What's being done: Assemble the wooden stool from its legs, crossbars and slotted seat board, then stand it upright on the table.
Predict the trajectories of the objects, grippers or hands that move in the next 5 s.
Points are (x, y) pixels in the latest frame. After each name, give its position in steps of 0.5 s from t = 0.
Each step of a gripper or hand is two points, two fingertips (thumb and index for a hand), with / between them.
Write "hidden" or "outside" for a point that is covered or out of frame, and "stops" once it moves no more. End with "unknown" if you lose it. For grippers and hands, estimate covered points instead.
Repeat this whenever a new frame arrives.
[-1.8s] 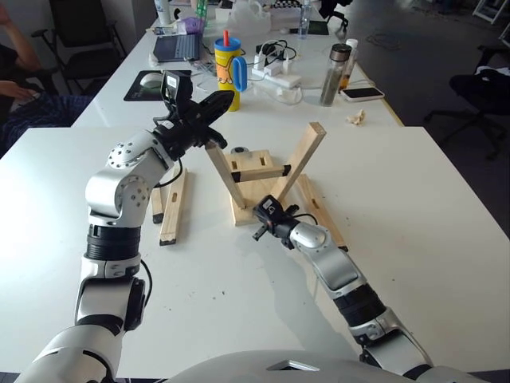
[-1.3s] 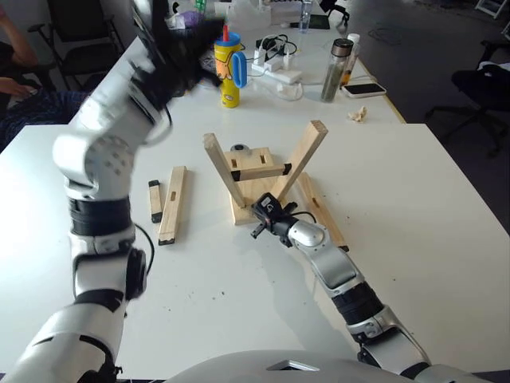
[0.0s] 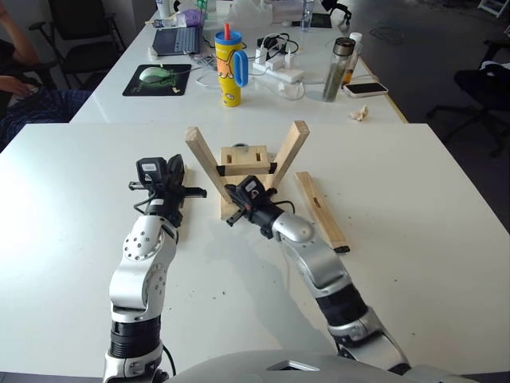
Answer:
wooden seat board with two braced legs: (247, 172) (248, 172) (249, 169) (234, 180) (219, 192) (218, 189) (227, 177) (232, 182) (231, 182) (243, 182) (256, 182)
left gripper: (175, 156)/(180, 155) (145, 142)/(149, 141) (194, 169)/(198, 169) (195, 198)/(199, 199) (196, 227)/(200, 230) (193, 223)/(196, 226) (186, 198)/(190, 200) (174, 190)/(178, 192) (222, 225)/(226, 228) (221, 209)/(225, 212) (221, 192)/(225, 195)
right gripper: (225, 187)/(229, 184) (351, 120)/(356, 119) (290, 159)/(295, 153) (281, 169)/(285, 164) (271, 179)/(275, 176) (267, 190)/(270, 186) (267, 200)/(269, 196) (261, 224)/(264, 221) (283, 200)/(286, 197) (270, 197)/(273, 194) (257, 195)/(260, 191)

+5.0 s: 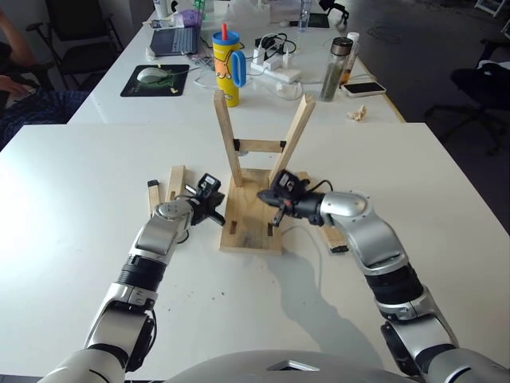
short wooden crossbar with black ends: (155, 201) (155, 201) (155, 201) (155, 201) (154, 178) (151, 148) (173, 140) (232, 162) (246, 167) (254, 169) (283, 174)
left gripper: (221, 192)/(225, 195) (116, 173)/(131, 173) (138, 201)/(156, 200) (145, 202)/(160, 201) (144, 181)/(159, 181) (141, 154)/(157, 156) (163, 145)/(179, 150) (222, 163)/(236, 173) (236, 168)/(250, 178) (238, 167)/(253, 177) (234, 161)/(253, 170)
right gripper: (257, 195)/(260, 191) (290, 174)/(294, 171) (287, 172)/(298, 166) (278, 176)/(288, 170) (269, 175)/(280, 169) (261, 172)/(273, 167) (255, 163)/(266, 158) (254, 144)/(258, 137) (256, 140)/(257, 133) (264, 141)/(264, 134) (293, 148)/(295, 142)

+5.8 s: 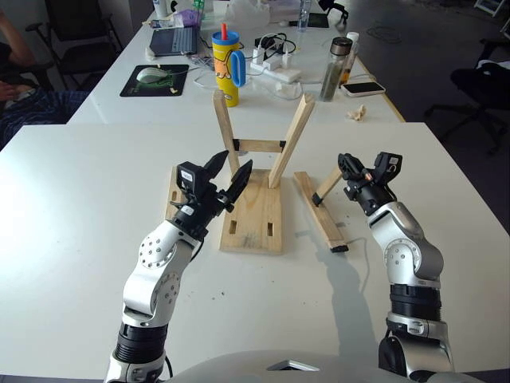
short wooden crossbar with black ends: (330, 183) (329, 184) (326, 185) (322, 186) stops
right gripper: (339, 160)/(345, 154) (338, 162)/(345, 156) (332, 161)/(339, 156) (325, 162)/(333, 160) (323, 164)/(330, 162) (321, 166)/(328, 163) (325, 141)/(337, 138) (327, 114)/(336, 112) (325, 114)/(329, 113) (321, 131)/(326, 129) (334, 96)/(339, 95)
human hand: (24, 87)/(31, 92) (25, 87)/(32, 92) (25, 87)/(32, 92) (25, 87)/(32, 92) (25, 87)/(32, 92) (25, 88)/(33, 93) (25, 87)/(32, 92) (26, 86)/(33, 91) (27, 86)/(34, 91) (26, 86)/(33, 92) (12, 80)/(19, 89)

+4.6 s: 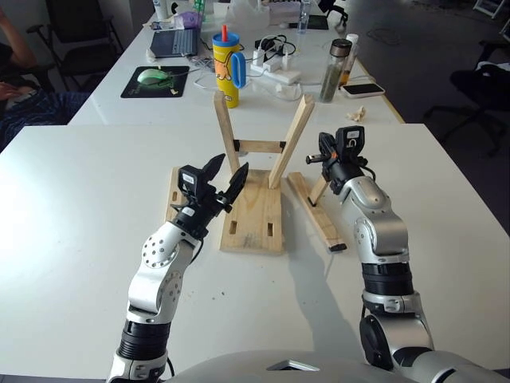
short wooden crossbar with black ends: (320, 187) (320, 186) (320, 186) (320, 186) (318, 186) (328, 172) (381, 101) (408, 59) (337, 130) (329, 149) (327, 150)
slotted wooden leg with black tip: (316, 211) (316, 210) (316, 210) (317, 210) (315, 210) (319, 196) (337, 127) (340, 88) (285, 169) (285, 190) (285, 194)
left gripper: (225, 153)/(248, 162) (224, 153)/(248, 162) (224, 152)/(247, 160) (218, 153)/(242, 161) (207, 152)/(235, 160) (215, 152)/(244, 161) (226, 147)/(251, 158) (237, 140)/(257, 151) (249, 120)/(259, 125) (253, 140)/(257, 146) (248, 151)/(252, 156)
right gripper: (320, 134)/(325, 132) (332, 102)/(337, 100) (321, 129)/(326, 128) (309, 127)/(314, 122) (325, 229)/(339, 218) (314, 210)/(333, 199) (335, 157)/(353, 147) (345, 129)/(361, 120) (309, 204)/(316, 187) (310, 221)/(313, 203) (312, 220)/(313, 202)
human hand: (25, 86)/(33, 92) (12, 80)/(19, 89) outside (4, 127)/(7, 136) stops

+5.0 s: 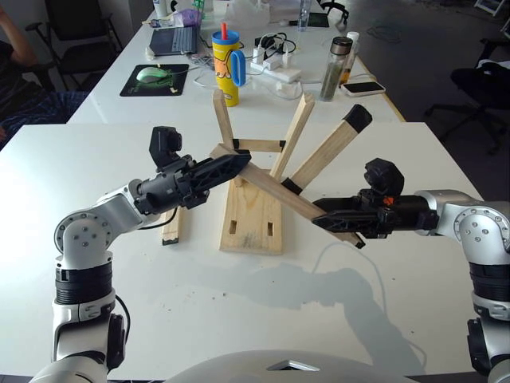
wooden seat board with two braced legs: (256, 183) (256, 183) (257, 183) (257, 183) (256, 176) (258, 165) stops
short wooden crossbar with black ends: (327, 150) (254, 134) (212, 125) (221, 128) (223, 133) (228, 143) (237, 157) (251, 160) (258, 165) stops
slotted wooden leg with black tip: (285, 194) (218, 172) (175, 158) (184, 161) (188, 164) (194, 170) (204, 177) (215, 176) (220, 176) stops
left gripper: (248, 151)/(252, 156) (184, 138)/(188, 143) (143, 124)/(147, 131) (154, 128)/(159, 136) (159, 131)/(164, 139) (169, 138)/(177, 148) (187, 147)/(196, 159) (203, 143)/(210, 159) (212, 144)/(218, 161) stops
right gripper: (312, 220)/(313, 202) (301, 231)/(305, 211) (270, 246)/(273, 219) (263, 260)/(265, 231) (275, 245)/(276, 221) (283, 226)/(289, 203) (275, 203)/(289, 188) (267, 201)/(282, 193) (266, 204)/(282, 196) (263, 205)/(279, 197) (261, 206)/(277, 197)

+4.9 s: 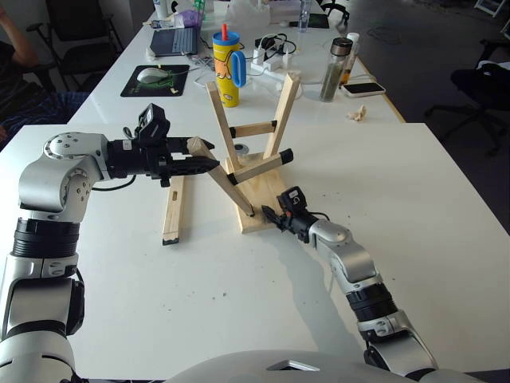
wooden seat board with two braced legs: (257, 164) (257, 164) (262, 165) (263, 168) (269, 170) (268, 169) (268, 168) (267, 166) stops
short wooden crossbar with black ends: (261, 167) (257, 168) (266, 173) (272, 175) (276, 183) (276, 182) (277, 181) stops
slotted wooden leg with black tip: (222, 177) (219, 178) (229, 179) (235, 180) (238, 185) (239, 184) (240, 182) stops
left gripper: (214, 147)/(220, 163) (211, 149)/(217, 165) (226, 150)/(231, 168) (235, 150)/(241, 167) (237, 147)/(241, 166) (213, 89)/(221, 103) (188, 30)/(201, 39) (238, 26)/(254, 31) (189, 110)/(206, 112) (167, 172)/(185, 169) (163, 209)/(181, 203)
right gripper: (261, 206)/(278, 197) (258, 207)/(275, 199) (258, 208)/(275, 199) (259, 212)/(275, 203) (258, 215)/(274, 205) (257, 215)/(273, 204) (257, 214)/(273, 203) (258, 215)/(274, 203) (272, 220)/(287, 206) (286, 226)/(299, 211) (297, 231)/(308, 216)
human hand: (4, 128)/(7, 136) (4, 128)/(7, 136) (6, 129)/(10, 137) (10, 130)/(15, 139) (13, 132)/(18, 141) (12, 131)/(16, 140) (10, 130)/(14, 139) (7, 131)/(11, 140) (4, 129)/(8, 137) stops

